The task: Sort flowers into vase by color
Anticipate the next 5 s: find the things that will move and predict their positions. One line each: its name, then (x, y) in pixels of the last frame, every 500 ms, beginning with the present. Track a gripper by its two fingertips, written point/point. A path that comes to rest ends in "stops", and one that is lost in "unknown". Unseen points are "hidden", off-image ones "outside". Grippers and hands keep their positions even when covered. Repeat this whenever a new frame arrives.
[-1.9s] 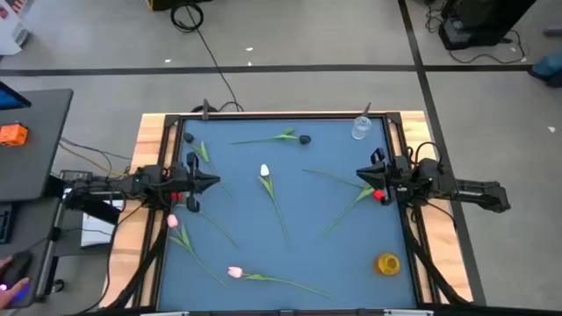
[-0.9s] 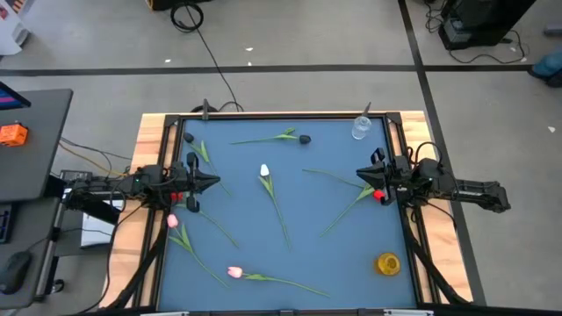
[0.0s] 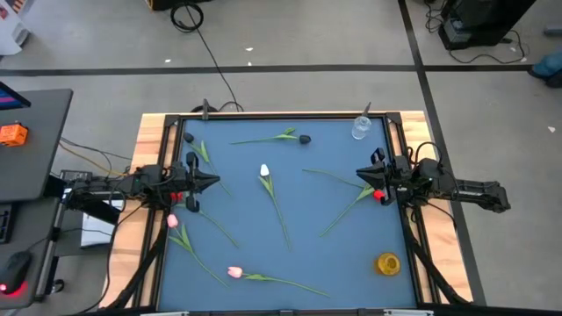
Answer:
robot's left gripper: (220, 179)/(220, 181) (218, 174)/(218, 175) (206, 154)/(206, 155) (224, 163)/(225, 166) (228, 151)/(232, 154) (229, 167)/(234, 167) (217, 162)/(222, 160) (209, 142)/(211, 142) (201, 157)/(211, 155) (207, 165)/(217, 164) (213, 162)/(213, 162)
robot's right gripper: (357, 172)/(357, 170) (357, 169)/(357, 166) (353, 166)/(353, 165) (352, 144)/(351, 143) (341, 141)/(341, 141) (341, 160)/(343, 159) (345, 169)/(347, 168) (346, 170)/(351, 170) (354, 177)/(364, 176) (355, 180)/(364, 179) (356, 182)/(364, 183)

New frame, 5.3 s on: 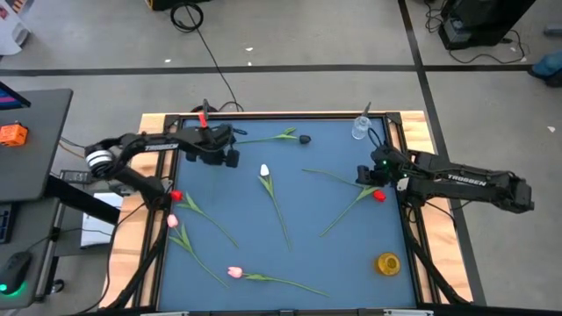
black tulip: (211, 153) (255, 142) (278, 129) (311, 124) (335, 125) (352, 124) (355, 135) (357, 132) (363, 121) (368, 108) (374, 100)
robot's left gripper: (220, 160)/(220, 160) (253, 150)/(253, 150) (278, 139)/(278, 140) (311, 133)/(312, 134) (336, 133)/(336, 134) (351, 133)/(352, 134) (355, 142)/(356, 144) (353, 140)/(355, 145) (332, 126)/(336, 136) (301, 126)/(307, 134) (292, 137)/(298, 145)
robot's right gripper: (356, 182)/(362, 184) (340, 174)/(344, 177) (339, 180)/(342, 180) (348, 181)/(350, 178) (346, 168)/(349, 162) (363, 136)/(372, 128) (354, 137)/(361, 130) (355, 135)/(355, 135) (370, 117)/(370, 117) (373, 98)/(373, 98) (383, 90)/(383, 90)

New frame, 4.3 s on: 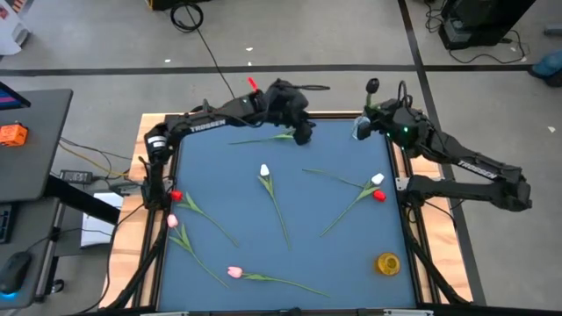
black tulip: (365, 111) (372, 103) (378, 96) (378, 95) (371, 105) (361, 100) stops
robot's left gripper: (309, 118)/(314, 127) (294, 134)/(300, 142) (292, 138)/(298, 145) (290, 139)/(296, 146) (291, 138)/(297, 146) (290, 136)/(296, 143) (290, 135)/(296, 142) (283, 137)/(287, 145) (277, 136)/(280, 145) (276, 123)/(279, 132) (277, 128)/(280, 137)
robot's right gripper: (367, 106)/(367, 106) (380, 91)/(380, 91) (382, 86)/(382, 86) (379, 95)/(379, 95) (369, 110)/(375, 109) (370, 102)/(379, 102) (372, 107)/(381, 107) (365, 126)/(372, 127) (345, 143)/(351, 144) (340, 161)/(346, 161) (341, 156)/(348, 154)

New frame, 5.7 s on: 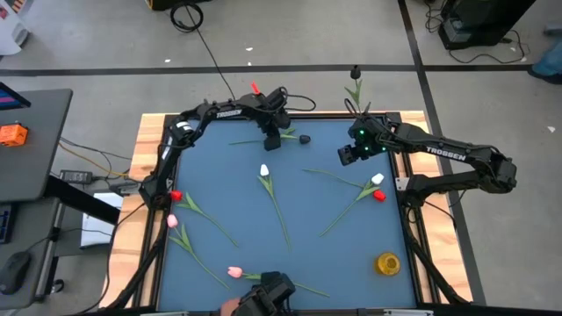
black tulip: (278, 138) (280, 138) (300, 137) (336, 131) (340, 124) (348, 122) (367, 111) (380, 101) (387, 95) (384, 94) (375, 97)
robot's left gripper: (278, 135)/(279, 143) (280, 141)/(280, 142) (300, 140)/(300, 140) (339, 130)/(339, 130) (342, 126)/(342, 127) (340, 128)/(341, 130) (328, 128)/(329, 131) (320, 125)/(323, 127) (318, 128)/(321, 131) stops
robot's right gripper: (342, 157)/(348, 155) (342, 157)/(347, 155) (349, 147)/(354, 147) (347, 135)/(356, 131) (338, 123)/(345, 118) (341, 122)/(341, 122) (370, 107)/(370, 107) (383, 94)/(383, 94) (387, 89)/(387, 89) (389, 89)/(389, 89) (373, 96)/(373, 95)

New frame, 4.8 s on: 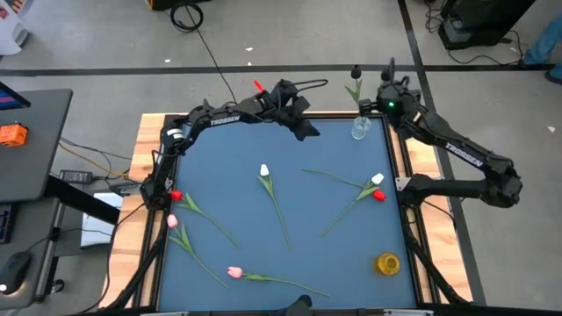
black tulip: (378, 96) (369, 100) (359, 100) stops
robot's left gripper: (317, 131)/(319, 135) (316, 132)/(319, 135) (314, 127)/(317, 131) (309, 129)/(312, 132) (297, 147)/(300, 152) (289, 167)/(291, 172) (286, 185)/(287, 192) (285, 203)/(289, 209) (272, 235)/(278, 242) (258, 254)/(265, 260) (259, 276)/(267, 279)
robot's right gripper: (379, 92)/(380, 92) (370, 103)/(374, 102) (371, 103)/(380, 104) (359, 111)/(366, 112) (347, 128)/(354, 129) (346, 158)/(353, 158) (344, 175)/(351, 175) (346, 192)/(352, 188) (345, 197)/(349, 192) (345, 205)/(349, 198) (347, 207)/(350, 201)

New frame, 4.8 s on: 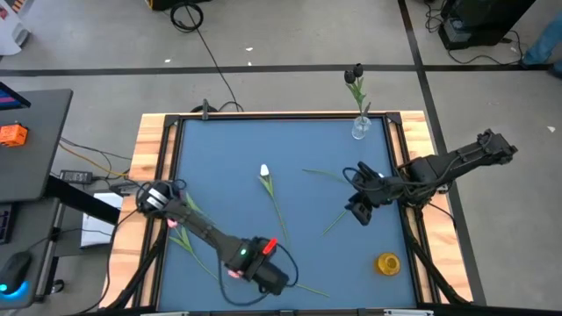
white tulip: (273, 198) (273, 198) (273, 198) (273, 198) (274, 198) (299, 179) (327, 155) (334, 149) (334, 153) (344, 147) (348, 144)
robot's left gripper: (259, 271)/(267, 276) (267, 259)/(276, 262) (288, 220)/(300, 222) (277, 208)/(290, 210) (277, 209)/(286, 210) (290, 205)/(290, 205) (329, 167)/(329, 167) (331, 170)/(331, 171) (331, 173)/(331, 173) (317, 156)/(319, 164) (279, 120)/(284, 133)
robot's right gripper: (347, 208)/(350, 201) (346, 206)/(350, 199) (345, 200)/(350, 194) (345, 198)/(350, 192) (345, 197)/(349, 192) (341, 183)/(346, 178) (345, 164)/(347, 159) (334, 159)/(336, 152) (326, 157)/(326, 156) (336, 148)/(337, 148) (339, 146)/(339, 145)

